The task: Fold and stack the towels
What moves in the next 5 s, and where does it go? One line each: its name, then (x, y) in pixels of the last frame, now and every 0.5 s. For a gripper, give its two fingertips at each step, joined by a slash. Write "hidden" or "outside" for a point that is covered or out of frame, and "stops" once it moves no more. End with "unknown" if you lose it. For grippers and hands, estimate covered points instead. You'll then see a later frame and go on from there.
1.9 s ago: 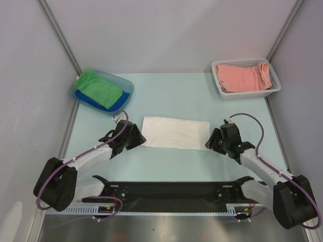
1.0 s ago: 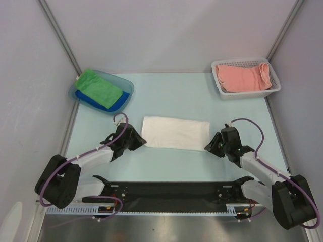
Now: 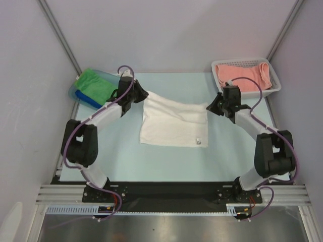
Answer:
robot's left gripper: (147, 94)/(147, 94) (147, 90)/(147, 90) (148, 92)/(148, 92) (147, 100)/(147, 100) (150, 93)/(151, 92) (147, 93)/(151, 91) (149, 93)/(153, 91) (149, 92)/(154, 89) (145, 94)/(151, 92) stops
robot's right gripper: (208, 108)/(208, 108) (208, 98)/(208, 98) (209, 100)/(209, 100) (208, 104)/(208, 104) (206, 99)/(206, 99) (207, 95)/(212, 97) (204, 91)/(208, 93) (202, 91)/(207, 93) (205, 94)/(211, 95) (204, 96)/(210, 97) (205, 96)/(208, 97)

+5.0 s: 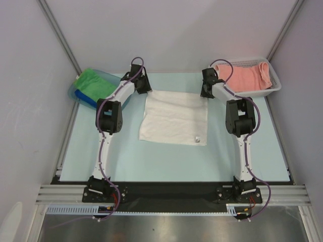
white towel: (175, 118) (175, 117) (175, 109) (174, 115) (173, 118) (173, 121) stops
robot's left gripper: (147, 92)/(151, 91) (152, 90)/(152, 90) (152, 77)/(152, 77) (147, 90)/(147, 90) (143, 100)/(143, 100) (140, 106)/(140, 106) (140, 112)/(140, 112) (139, 113)/(139, 113) (138, 116)/(138, 116) (132, 114)/(136, 112) (150, 115)/(153, 114)
robot's right gripper: (205, 96)/(209, 97) (208, 96)/(208, 96) (211, 86)/(211, 86) (210, 99)/(210, 99) (208, 106)/(208, 106) (207, 115)/(207, 115) (206, 122)/(206, 122) (206, 124)/(206, 124) (205, 128)/(205, 128) (204, 126)/(210, 128) (196, 129)/(200, 130)

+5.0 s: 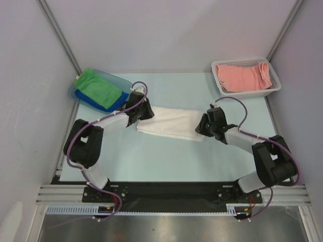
white towel: (172, 123) (172, 124) (172, 124) (172, 124) (175, 122) (183, 111) (200, 93) (220, 76) (235, 71) (243, 72) (246, 74)
robot's left gripper: (150, 115)/(153, 114) (145, 118)/(149, 117) (151, 115)/(155, 114) (156, 113)/(160, 113) (152, 108)/(156, 108) (145, 108)/(149, 109) (143, 112)/(147, 113) (142, 114)/(146, 114) stops
robot's right gripper: (196, 129)/(200, 130) (204, 136)/(209, 138) (202, 126)/(213, 131) (196, 123)/(204, 126) (201, 123)/(201, 123) (207, 94)/(207, 94) (220, 72)/(220, 72) (241, 61)/(241, 61) (261, 57)/(261, 57) (268, 62)/(268, 62) (263, 65)/(277, 66)

